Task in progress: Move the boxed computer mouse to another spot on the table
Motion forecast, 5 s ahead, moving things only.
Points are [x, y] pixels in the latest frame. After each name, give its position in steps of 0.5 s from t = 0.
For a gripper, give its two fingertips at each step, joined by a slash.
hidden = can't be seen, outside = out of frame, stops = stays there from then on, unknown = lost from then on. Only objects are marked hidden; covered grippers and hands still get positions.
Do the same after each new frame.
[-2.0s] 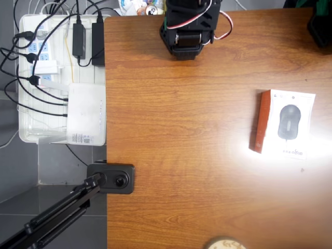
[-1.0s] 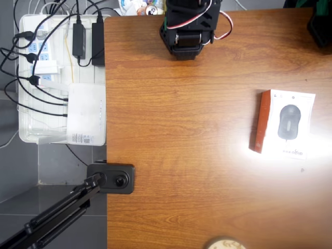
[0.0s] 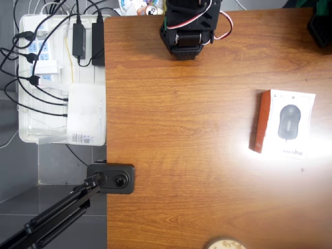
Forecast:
black robot gripper: outside outside outside outside outside [301, 108]/[306, 109] [286, 121]/[292, 119] [282, 124]/[299, 122] [265, 117]/[307, 118] [259, 108]/[304, 111] [255, 110]/[300, 115]

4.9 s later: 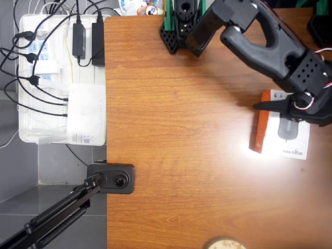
white and orange mouse box: [284, 124] [287, 139] [250, 166] [175, 152] [163, 120] [160, 127] [164, 122] [162, 146] [162, 155] stops
black robot gripper: [253, 106]/[300, 112] [261, 123]/[302, 124] [240, 163]/[263, 145] [182, 168]/[185, 131] [169, 140]/[173, 105] [167, 147]/[171, 110] [170, 155]/[173, 113] [148, 210]/[162, 153] [166, 112]/[171, 99] outside outside

